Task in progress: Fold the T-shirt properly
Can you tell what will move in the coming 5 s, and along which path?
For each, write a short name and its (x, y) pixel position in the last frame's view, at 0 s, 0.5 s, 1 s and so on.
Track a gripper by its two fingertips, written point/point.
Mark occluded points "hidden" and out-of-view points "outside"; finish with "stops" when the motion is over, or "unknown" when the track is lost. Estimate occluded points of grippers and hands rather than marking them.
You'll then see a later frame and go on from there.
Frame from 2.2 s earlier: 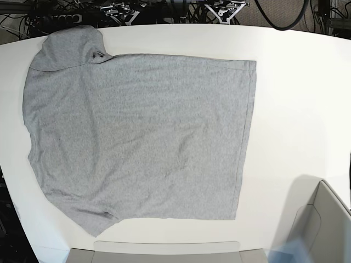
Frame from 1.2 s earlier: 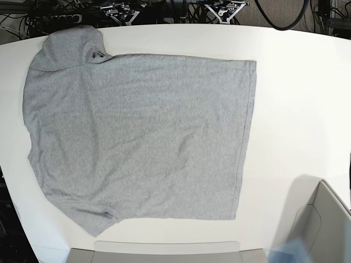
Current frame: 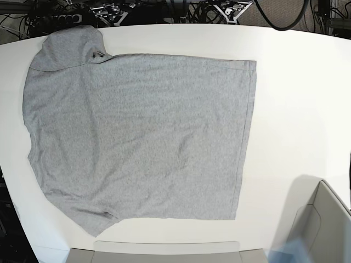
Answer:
robot's left gripper: outside outside outside (275, 8)/(271, 8) (276, 19)/(272, 18) (276, 19)/(272, 19) (276, 19)/(272, 19) (276, 19)/(272, 19) (271, 19)/(267, 19) (254, 54)/(242, 54) (269, 63)/(261, 66)
robot's right gripper: (117, 11)/(117, 12) outside outside (79, 2)/(71, 2) (54, 26)/(43, 24) (38, 26)/(29, 21) (40, 46)/(31, 42) (47, 51)/(38, 46) (66, 51)/(58, 46) stops

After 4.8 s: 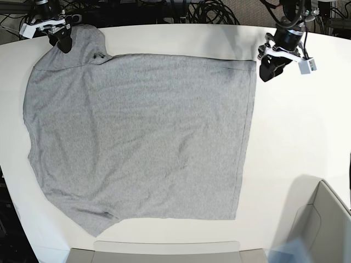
grey T-shirt: (136, 133) (136, 133) (136, 133) (140, 127) (145, 121) (144, 128) (144, 139) (144, 145) (144, 149) (144, 152) (145, 153)
robot's left gripper: (267, 66)/(259, 69) (257, 55)/(249, 58) (244, 66)/(237, 68) (240, 58)/(240, 58) (258, 55)/(257, 55) (257, 78)/(257, 78) (259, 103)/(258, 103) (257, 122)/(257, 122) (251, 136)/(251, 136) (248, 141)/(247, 141) (252, 144)/(246, 148)
robot's right gripper: (66, 50)/(58, 46) (66, 50)/(59, 46) (69, 49)/(63, 45) (57, 42)/(57, 41) (47, 45)/(47, 45) (48, 69)/(47, 69) (46, 103)/(45, 103) (55, 129)/(54, 129) (52, 134)/(50, 134) (47, 151)/(46, 151) (61, 155)/(49, 156)

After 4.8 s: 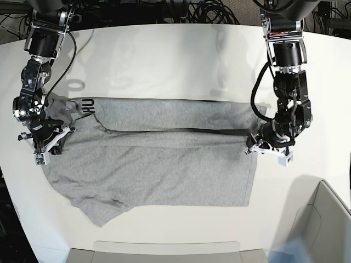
grey T-shirt: (145, 153) (144, 153) (144, 153) (143, 153) (143, 153) (143, 153) (150, 144) (157, 135) (168, 116) (176, 103) (178, 102)
robot's left gripper: (248, 145)/(248, 146) (255, 148)/(248, 153) (263, 122)/(255, 126) (263, 122)/(255, 125) (256, 109)/(247, 115) (265, 108)/(255, 114) (246, 109)/(244, 109) (265, 83)/(264, 83) (280, 55)/(279, 56) (289, 40)/(288, 40) (297, 41)/(293, 42)
robot's right gripper: (58, 153)/(54, 153) (37, 157)/(25, 156) (31, 102)/(21, 100) (44, 105)/(35, 103) (43, 104)/(33, 102) (42, 103)/(33, 101) (37, 101)/(36, 100) (36, 90)/(34, 90) (44, 74)/(42, 74) (46, 69)/(44, 69) (49, 65)/(44, 65)

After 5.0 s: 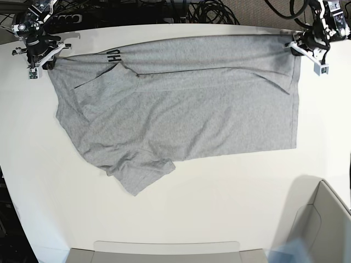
grey T-shirt: (178, 102) (177, 100) (176, 99) (175, 99) (174, 98) stops
robot's left gripper: (297, 41)/(293, 42) (300, 45)/(291, 44) (309, 90)/(300, 91) (292, 99)/(283, 99) (292, 99)/(282, 99) (293, 104)/(283, 104) (292, 103)/(282, 104) (292, 99)/(282, 99) (293, 113)/(283, 113) (290, 141)/(278, 142) (290, 134)/(279, 134)
robot's right gripper: (49, 65)/(44, 65) (42, 76)/(33, 76) (63, 145)/(53, 147) (105, 155)/(97, 158) (94, 130)/(86, 133) (95, 172)/(85, 176) (108, 173)/(97, 176) (107, 167)/(97, 168) (124, 162)/(114, 164) stops

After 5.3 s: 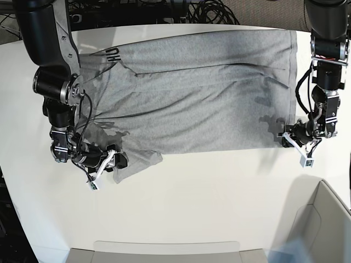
grey T-shirt: (172, 98) (172, 100) (172, 100) (169, 100) (166, 95) (163, 86) (164, 81) (166, 77) (166, 76) (164, 73) (164, 72)
robot's left gripper: (289, 135)/(278, 134) (283, 136)/(283, 136) (280, 139)/(280, 139) (287, 130)/(286, 130) (298, 125)/(297, 125) (293, 104)/(293, 104) (294, 89)/(293, 88) (298, 71)/(297, 71) (289, 61)/(288, 61) (289, 59)/(288, 59) (293, 50)/(284, 48)
robot's right gripper: (123, 163)/(114, 165) (117, 182)/(116, 182) (124, 191)/(124, 191) (106, 182)/(105, 182) (96, 174)/(95, 175) (87, 157)/(86, 157) (72, 142)/(71, 142) (77, 118)/(76, 119) (64, 108)/(63, 108) (61, 93)/(60, 93) (68, 83)/(61, 85)

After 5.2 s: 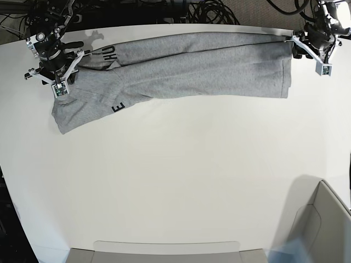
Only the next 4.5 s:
grey T-shirt: (164, 72) (164, 71) (166, 73) (170, 77) (175, 80) (186, 85) (197, 85) (208, 83) (197, 84) (187, 85)
robot's left gripper: (302, 53)/(292, 51) (298, 65)/(280, 58) (296, 58)/(280, 53) (298, 63)/(283, 59) (278, 60)/(274, 59) (286, 74)/(285, 73) (326, 76)/(324, 76) (333, 83)/(332, 83) (283, 77)/(281, 76) (235, 81)/(234, 80)
robot's right gripper: (69, 83)/(60, 85) (70, 82)/(61, 85) (70, 82)/(61, 85) (70, 82)/(61, 84) (70, 83)/(61, 85) (73, 83)/(64, 85) (75, 84)/(66, 86) (77, 83)/(68, 86) (80, 85)/(71, 87) (80, 85)/(71, 87)

